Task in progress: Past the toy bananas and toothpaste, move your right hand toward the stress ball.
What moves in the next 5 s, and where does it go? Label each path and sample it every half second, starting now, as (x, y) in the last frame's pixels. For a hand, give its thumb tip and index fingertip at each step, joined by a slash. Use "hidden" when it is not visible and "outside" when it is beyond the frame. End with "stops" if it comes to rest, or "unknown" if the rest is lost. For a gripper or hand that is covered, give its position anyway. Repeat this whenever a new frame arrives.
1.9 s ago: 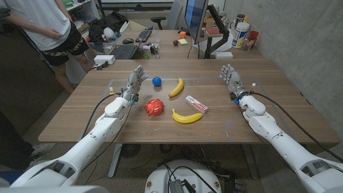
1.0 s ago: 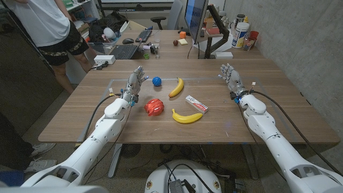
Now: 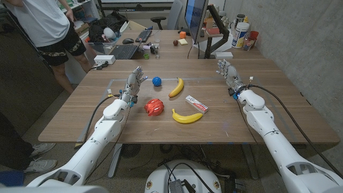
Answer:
right robot hand: (217, 71)/(219, 61) (215, 69)/(217, 59) (214, 67)/(215, 57) (213, 64)/(214, 54) (212, 62)/(212, 52) (210, 60)/(210, 50) (209, 58)/(208, 48) (207, 57)/(205, 46) (205, 55)/(202, 44) (202, 54)/(199, 43) (198, 52)/(195, 42)
human hand on the left: (23, 4)/(20, 7) (23, 4)/(20, 8) (28, 4)/(27, 7) (37, 2)/(38, 5) (47, 1)/(49, 2) outside outside outside outside outside outside

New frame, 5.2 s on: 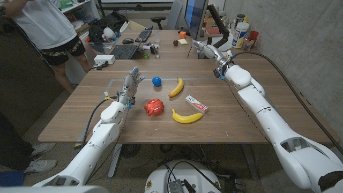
right robot hand: (197, 51)/(193, 41) (192, 49)/(188, 40) (190, 48)/(185, 39) (188, 46)/(183, 37) (186, 45)/(181, 36) (183, 44)/(179, 36) (179, 43)/(176, 35) (175, 41)/(173, 36) (171, 42)/(170, 38) (167, 45)/(167, 40) (164, 48)/(164, 42)
human hand on the left: outside outside outside (35, 5)/(40, 7) (30, 24)/(35, 28) (33, 18)/(38, 23) stops

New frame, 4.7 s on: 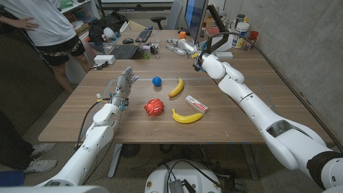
right robot hand: (166, 46)/(166, 41) (163, 50)/(163, 43) (161, 52)/(161, 46) (158, 54)/(158, 48) (156, 56)/(155, 50) (154, 58)/(153, 52) (153, 60)/(152, 54) (151, 61)/(151, 56) (150, 63)/(150, 57) (149, 65)/(149, 59) (148, 66)/(148, 61)
human hand on the left: (34, 18)/(39, 24) (34, 18)/(39, 25) (34, 18)/(39, 25) (34, 18)/(39, 25) (34, 18)/(39, 25) (34, 18)/(39, 25) (31, 8)/(35, 12) (28, 0)/(32, 1) (31, 0)/(35, 1) stops

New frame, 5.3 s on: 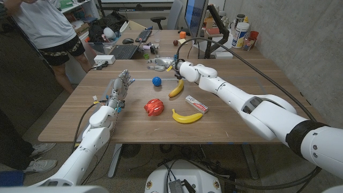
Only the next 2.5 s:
right robot hand: (147, 67)/(147, 62) (146, 69)/(147, 63) (145, 70)/(146, 64) (145, 71)/(145, 66) (144, 72)/(145, 67) (144, 74)/(144, 68)

